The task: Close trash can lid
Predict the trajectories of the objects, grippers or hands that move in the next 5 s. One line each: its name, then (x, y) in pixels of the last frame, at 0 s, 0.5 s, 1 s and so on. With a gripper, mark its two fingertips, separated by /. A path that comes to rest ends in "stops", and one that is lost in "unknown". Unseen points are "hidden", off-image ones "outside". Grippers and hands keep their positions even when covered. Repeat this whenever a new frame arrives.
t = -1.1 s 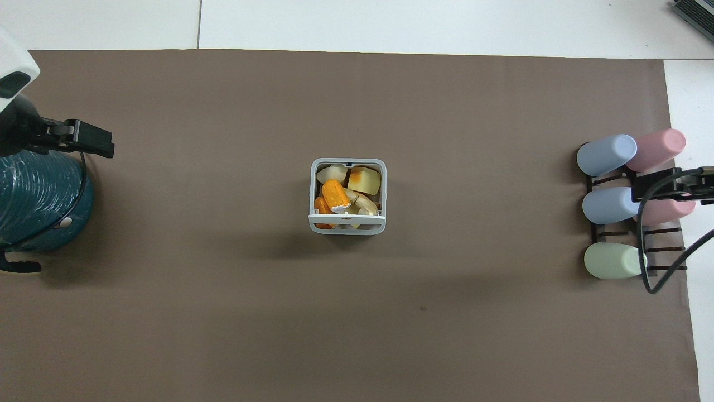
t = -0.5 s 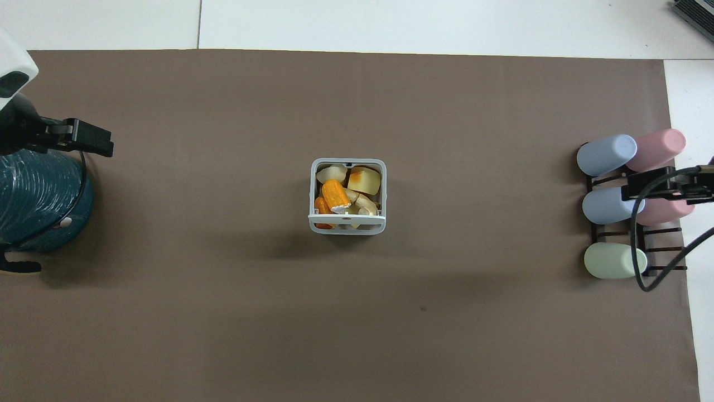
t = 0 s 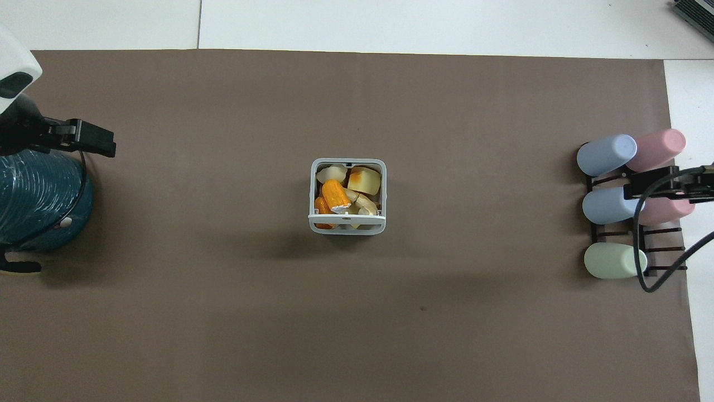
white trash can lid: (348, 221) (348, 221) (348, 221) (348, 221) (348, 221) (348, 221) (348, 215) (348, 200) stops
robot's left gripper: (107, 147)/(45, 144) (107, 147)/(46, 144) (141, 158)/(81, 152) (245, 196)/(192, 193) (302, 221)/(281, 221) (341, 244)/(332, 244) (359, 213)/(353, 213) (345, 179)/(339, 180) (354, 174)/(349, 176) (355, 172)/(350, 173) (357, 166)/(352, 167)

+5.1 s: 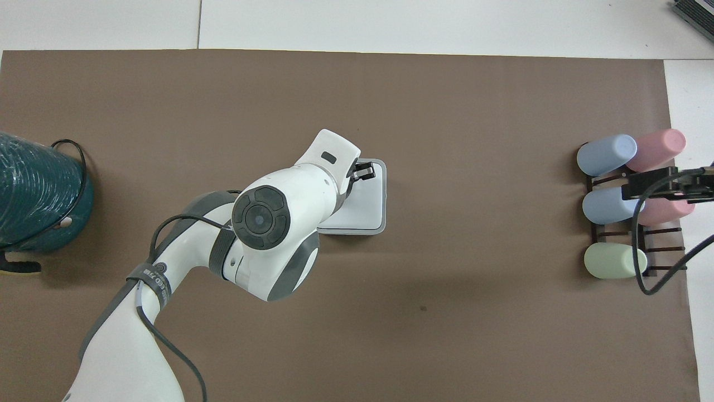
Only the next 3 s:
robot's left gripper: (357, 166)/(352, 167) (355, 167)/(349, 168) (268, 138)/(261, 140) (111, 147)/(95, 148) (103, 153)/(38, 154) stops

